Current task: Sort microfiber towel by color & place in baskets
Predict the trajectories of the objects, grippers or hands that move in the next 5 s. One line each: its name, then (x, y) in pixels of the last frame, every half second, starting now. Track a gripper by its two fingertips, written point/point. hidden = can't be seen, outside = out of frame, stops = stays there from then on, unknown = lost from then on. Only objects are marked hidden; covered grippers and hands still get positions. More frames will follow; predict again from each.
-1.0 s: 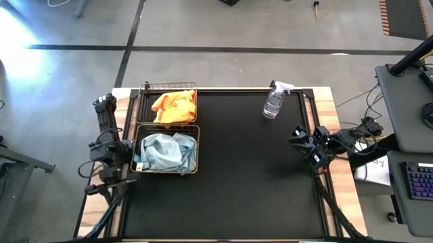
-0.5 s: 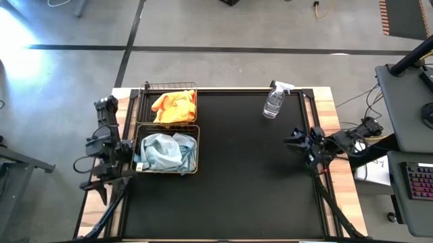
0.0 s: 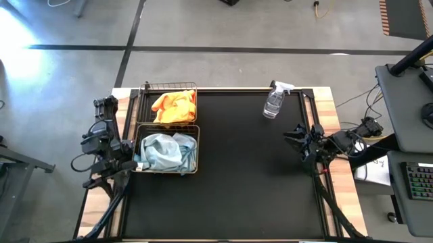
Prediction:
left gripper: (112, 199)/(114, 196) (127, 183)/(129, 178) (142, 166)/(144, 160) (152, 154)/(152, 147) (153, 149)/(153, 142) (154, 143)/(153, 137) stops
right gripper: (285, 138)/(283, 134) (287, 140)/(285, 128) (288, 143)/(288, 122) (289, 144)/(290, 119) stops

